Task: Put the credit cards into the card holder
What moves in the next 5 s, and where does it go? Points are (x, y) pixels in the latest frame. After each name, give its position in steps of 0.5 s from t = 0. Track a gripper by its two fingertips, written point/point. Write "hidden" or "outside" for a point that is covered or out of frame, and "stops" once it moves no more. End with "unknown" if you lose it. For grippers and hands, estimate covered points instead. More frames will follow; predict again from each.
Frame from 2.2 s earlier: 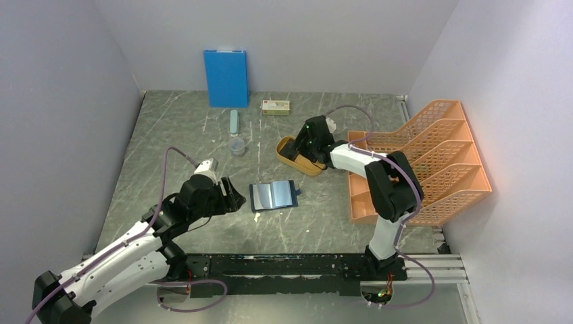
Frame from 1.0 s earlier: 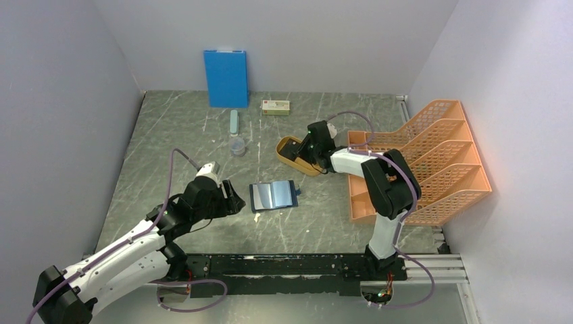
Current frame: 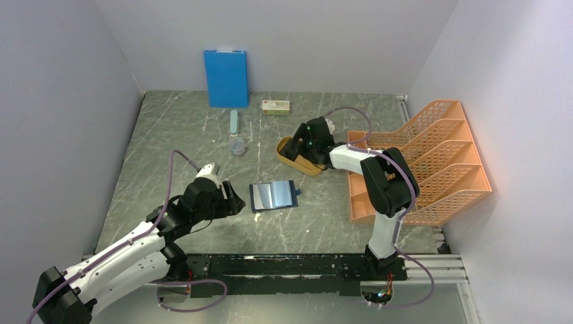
robot's left gripper: (229, 205)/(244, 202) (229, 205)/(244, 203) (229, 205)/(244, 203) (230, 206)/(244, 203) (230, 206)/(245, 203) (231, 207)/(245, 204) (231, 207)/(245, 204) (231, 206)/(245, 203) (231, 205)/(245, 202) (229, 201)/(244, 198) (236, 197)/(255, 196)
robot's right gripper: (288, 145)/(304, 155) (291, 150)/(300, 155) (294, 151)/(299, 154) (295, 153)/(304, 160) (292, 148)/(300, 154) (296, 151)/(299, 153) (298, 152)/(301, 154) (300, 151)/(301, 152) (299, 149)/(299, 149) (301, 136)/(301, 136) (287, 178)/(287, 178)

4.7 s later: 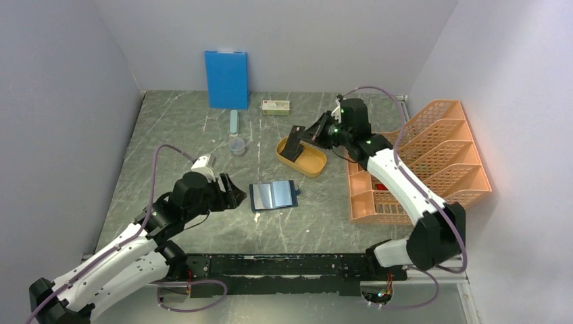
black credit card: (293, 143) (288, 161) (283, 179) (278, 191) (276, 193) (275, 195) (278, 198) (283, 201) (285, 201) (283, 195) (281, 190)
robot's left gripper: (229, 195)/(245, 193) (241, 197)/(259, 196) (246, 198)/(263, 197) (245, 201)/(256, 199) (244, 201)/(253, 200) (244, 200)/(252, 200) (247, 198)/(251, 198) (251, 194)/(256, 193) (265, 185)/(271, 184) (267, 200)/(268, 200) (263, 203)/(264, 203)
robot's right gripper: (299, 137)/(299, 137) (295, 200)/(295, 200) (288, 193)/(288, 193) (281, 186)/(281, 186) (280, 191)/(280, 191) (278, 192)/(278, 192) (280, 195)/(280, 195) (287, 200)/(287, 200) (288, 197)/(288, 197) (289, 195)/(289, 195) (284, 187)/(284, 187)

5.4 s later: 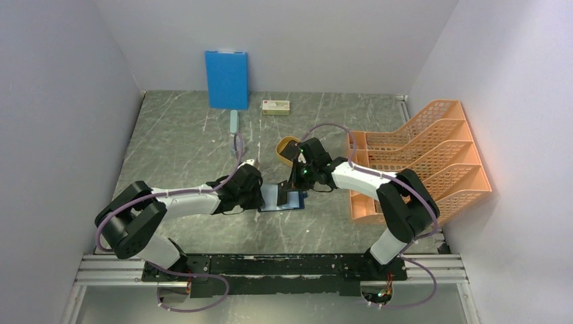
black credit card: (282, 192) (280, 193) (279, 195) (278, 197) (276, 197) (272, 197) (270, 198) stops
robot's left gripper: (263, 203)/(264, 203) (263, 203)/(264, 203) (263, 203)/(263, 203) (256, 203)/(257, 203) (252, 204)/(254, 204) (253, 202)/(255, 202) (254, 201)/(256, 201) (256, 201)/(257, 201) (257, 201)/(258, 201) (252, 205)/(253, 205) (242, 201)/(250, 201)
robot's right gripper: (286, 189)/(286, 189) (284, 190)/(284, 190) (283, 193)/(283, 193) (282, 195)/(282, 195) (282, 194)/(282, 194) (277, 194)/(277, 194) (273, 195)/(276, 196) (270, 194)/(277, 197) (269, 195)/(275, 198) (268, 197)/(278, 200) (285, 189)/(296, 190)

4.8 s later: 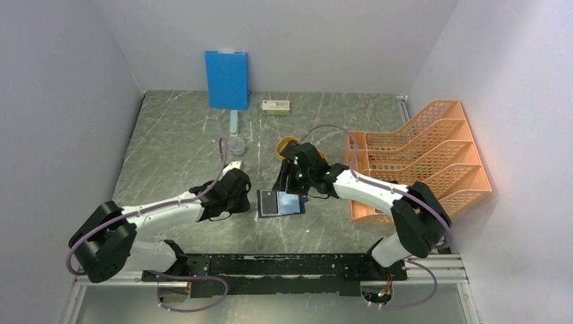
robot's left gripper: (246, 205)/(249, 205) (239, 201)/(250, 200) (235, 205)/(246, 204) (233, 206)/(243, 206) (233, 203)/(246, 202) (235, 201)/(247, 200) (233, 202)/(246, 200) stops
robot's right gripper: (274, 189)/(286, 191) (292, 195)/(305, 198) (288, 197)/(301, 202) (287, 191)/(303, 196) (299, 147)/(314, 157) (291, 147)/(303, 155) (293, 150)/(299, 155) (296, 152)/(298, 154) (296, 153)/(301, 156) stops

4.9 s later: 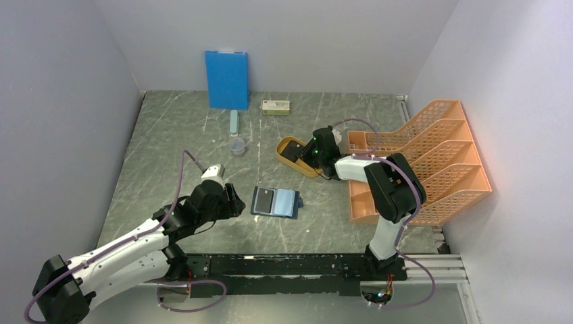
black credit card: (292, 150) (292, 150) (292, 150) (292, 150) (292, 150) (293, 151) (294, 159) (294, 170) (295, 181) (295, 191) (300, 199)
robot's left gripper: (232, 205)/(244, 204) (232, 205)/(244, 204) (232, 205)/(244, 204) (232, 206)/(244, 204) (233, 206)/(244, 205) (232, 206)/(244, 205) (232, 206)/(244, 205) (232, 206)/(244, 205) (230, 200)/(242, 199) (230, 193)/(247, 193) (253, 200)/(272, 202)
robot's right gripper: (298, 154)/(301, 157) (296, 151)/(304, 159) (295, 152)/(299, 156) (297, 153)/(300, 155) (299, 154)/(300, 155) (299, 152)/(300, 153) (299, 150)/(299, 151) (298, 144)/(298, 144) (295, 141)/(295, 141) (296, 173)/(296, 173) (307, 208)/(307, 208)

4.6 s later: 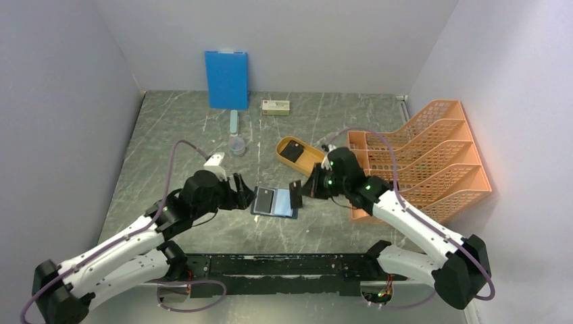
black credit card: (295, 194) (302, 201) (308, 208) (308, 208) (307, 207) (302, 208) (298, 210) (295, 211) (292, 212) (290, 213) (287, 212)
robot's left gripper: (237, 193)/(256, 194) (259, 198)/(278, 201) (272, 196)/(289, 200) (273, 199)/(286, 203) (275, 200)/(282, 201) (277, 200)/(278, 201) (277, 200)/(277, 200) (277, 200)/(277, 200) (277, 200)/(277, 201) (276, 201)/(276, 201) (268, 201)/(275, 202)
robot's right gripper: (300, 191)/(300, 191) (308, 206)/(308, 206) (312, 206)/(312, 206) (312, 205)/(312, 205) (311, 205)/(311, 205) (310, 205)/(310, 205) (302, 208)/(302, 208) (296, 209)/(296, 209) (296, 209)/(296, 209) (294, 211)/(294, 211) (291, 210)/(291, 210)

